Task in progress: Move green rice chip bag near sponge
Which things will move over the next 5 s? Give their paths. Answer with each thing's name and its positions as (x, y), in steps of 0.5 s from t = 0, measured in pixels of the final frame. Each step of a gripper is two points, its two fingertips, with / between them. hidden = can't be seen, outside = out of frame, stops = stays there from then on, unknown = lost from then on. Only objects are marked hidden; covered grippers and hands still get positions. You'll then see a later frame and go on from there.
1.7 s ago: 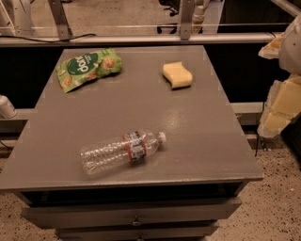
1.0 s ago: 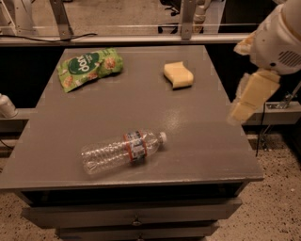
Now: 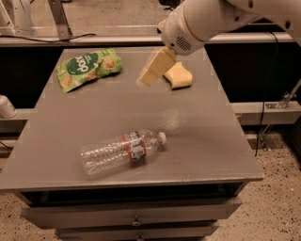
green rice chip bag: (88, 69) (88, 69) (88, 69) (88, 69) (88, 69) (88, 69) (88, 69) (88, 69) (86, 69) (93, 66) (103, 64)
robot gripper with yellow fingers: (141, 84)/(158, 27) (137, 82)/(157, 26) (123, 75)/(146, 24) (105, 68)/(131, 23) (93, 67)/(115, 28) (90, 72)/(109, 36) (90, 75)/(106, 42) (92, 75)/(105, 48) (97, 71)/(104, 55) (104, 62)/(109, 54) (112, 58)/(118, 50)

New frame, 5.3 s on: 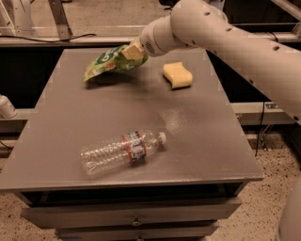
green rice chip bag: (116, 61) (126, 59) (133, 55) (151, 43) (174, 38) (180, 48) (178, 53) (168, 56) (162, 58) (160, 60) (160, 62)
yellow sponge: (178, 75) (178, 75) (178, 75) (178, 75) (178, 75) (178, 75) (178, 75) (175, 77) (174, 80) (172, 82) (172, 84)
robot gripper with yellow fingers: (124, 54)/(128, 47) (133, 51)/(137, 45) (139, 46)/(143, 41) (156, 32)/(160, 29) (178, 27)/(182, 24) (185, 37)/(189, 33) (187, 47)/(190, 42) (178, 50)/(181, 45) (171, 52)/(175, 47) (167, 56)/(173, 48) (163, 62)/(174, 48)

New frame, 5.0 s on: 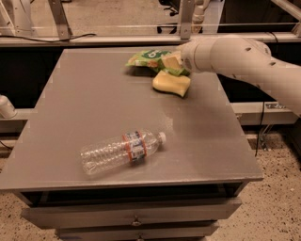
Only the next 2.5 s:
robot gripper with yellow fingers: (163, 62)/(174, 48) (157, 69)/(190, 38) (160, 67)/(200, 33) (170, 62)/(212, 26) (186, 52)/(229, 16) (203, 43)/(246, 5)

